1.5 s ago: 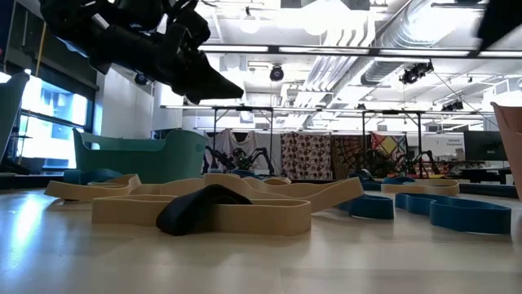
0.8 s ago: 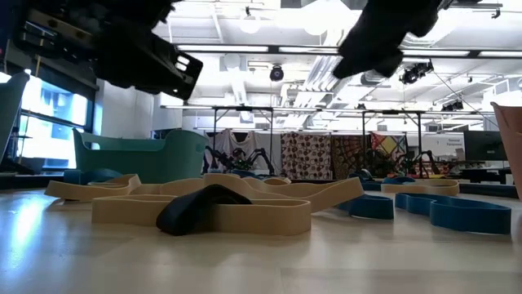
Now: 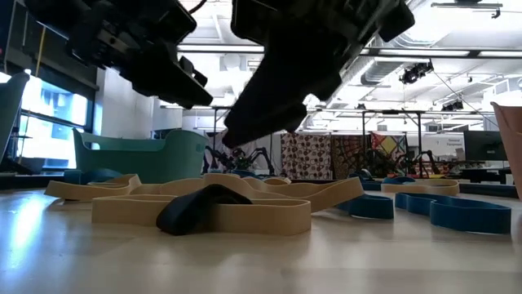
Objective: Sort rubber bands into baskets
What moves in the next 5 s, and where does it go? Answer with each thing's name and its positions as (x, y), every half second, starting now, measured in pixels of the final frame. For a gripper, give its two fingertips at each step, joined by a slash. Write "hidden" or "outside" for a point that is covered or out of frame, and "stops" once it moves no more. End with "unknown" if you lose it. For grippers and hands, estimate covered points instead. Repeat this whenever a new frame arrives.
black rubber band: (203, 210) (203, 210) (202, 210) (202, 210) (200, 209) (213, 170) (364, 106) hidden hidden hidden hidden
robot's right gripper: (228, 132)/(227, 147) (242, 207)/(237, 210) (248, 186)/(246, 190) (230, 162)/(222, 163) (223, 205)/(216, 203) (221, 202)/(220, 202) (342, 91)/(342, 91) outside outside outside outside

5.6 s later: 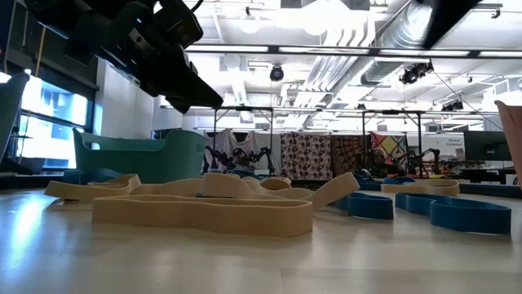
black rubber band: hidden hidden hidden hidden (323, 142) (377, 85) hidden hidden hidden hidden hidden
robot's left gripper: (221, 104)/(221, 104) (222, 108)/(221, 107) (221, 108)/(221, 107) (221, 109)/(221, 108) (221, 109)/(220, 109) (220, 110)/(220, 109) (220, 110)/(220, 109) (221, 109)/(220, 108) (223, 107)/(222, 106) (235, 78)/(235, 78) (236, 82)/(236, 82)
robot's right gripper: (422, 54)/(422, 54) (329, 145)/(329, 145) (326, 174)/(332, 174) (320, 196)/(326, 195) (316, 143)/(316, 143) (355, 40)/(355, 40) outside outside outside outside (394, 52)/(394, 52)

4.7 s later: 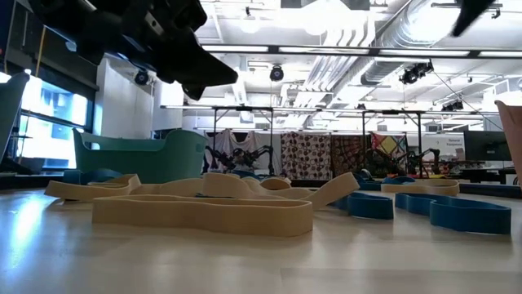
tan rubber band: hidden hidden hidden hidden hidden hidden hidden hidden hidden (200, 113) (177, 128)
robot's left gripper: (236, 79)/(236, 79) (235, 90)/(235, 90) (236, 111)/(236, 111) (242, 144)/(242, 144) (245, 166)/(246, 171) (247, 181)/(247, 187) (248, 184)/(248, 185) (251, 140)/(251, 140) (243, 94)/(243, 94) (205, 85)/(205, 85) (171, 103)/(171, 103)
robot's right gripper: (456, 36)/(456, 36) (358, 52)/(358, 52) (319, 104)/(319, 104) (306, 104)/(306, 104) (306, 91)/(306, 91) stops

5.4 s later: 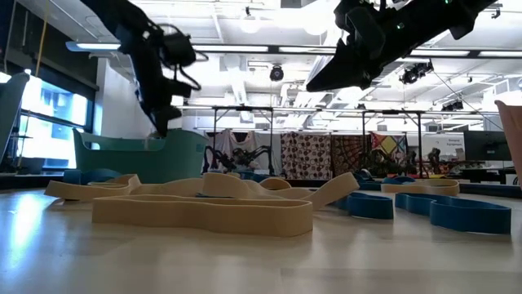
tan rubber band: hidden hidden hidden hidden hidden hidden hidden hidden hidden (241, 154) (215, 143)
robot's left gripper: (163, 133)/(163, 133) (166, 137)/(168, 141) (188, 120)/(190, 122) (212, 110)/(211, 111) (216, 151)/(214, 153) (224, 166)/(222, 171) (226, 166)/(223, 170) (226, 180)/(223, 185) (221, 185)/(221, 185) (238, 139)/(238, 139) (233, 80)/(233, 80)

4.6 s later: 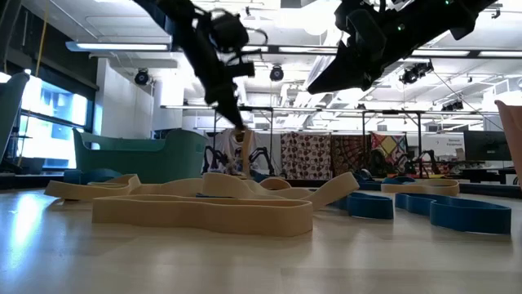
tan rubber band: (241, 154) (209, 141) (177, 128) (158, 145) hidden hidden hidden hidden hidden hidden hidden
robot's left gripper: (241, 125)/(241, 125) (224, 71)/(224, 71) (175, 79)/(175, 79) (168, 126)/(168, 126) (168, 133)/(168, 134) (178, 104)/(178, 105) (191, 79)/(187, 77) (164, 98)/(154, 95) (146, 133)/(133, 133) (140, 171)/(126, 173) (132, 181)/(131, 182)
robot's right gripper: (309, 92)/(309, 92) (309, 92)/(309, 92) (309, 92)/(309, 92) (309, 92)/(309, 92) (306, 116)/(306, 116) (285, 100)/(285, 100) (278, 84)/(278, 84) stops

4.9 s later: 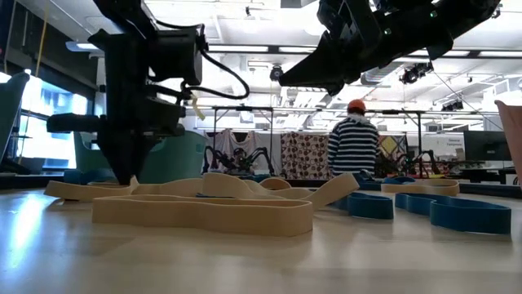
tan rubber band: (94, 189) (118, 147) (142, 105) (159, 75) (151, 98) (143, 120) (136, 139) (134, 148) hidden hidden hidden
robot's left gripper: (132, 185)/(129, 186) (157, 131)/(157, 131) (175, 69)/(175, 69) (177, 45)/(177, 45) (170, 67)/(170, 67) (145, 102)/(145, 102) (133, 131)/(133, 131) (135, 138)/(135, 138) (145, 125)/(144, 128) (172, 91)/(169, 92) (185, 88)/(180, 86)

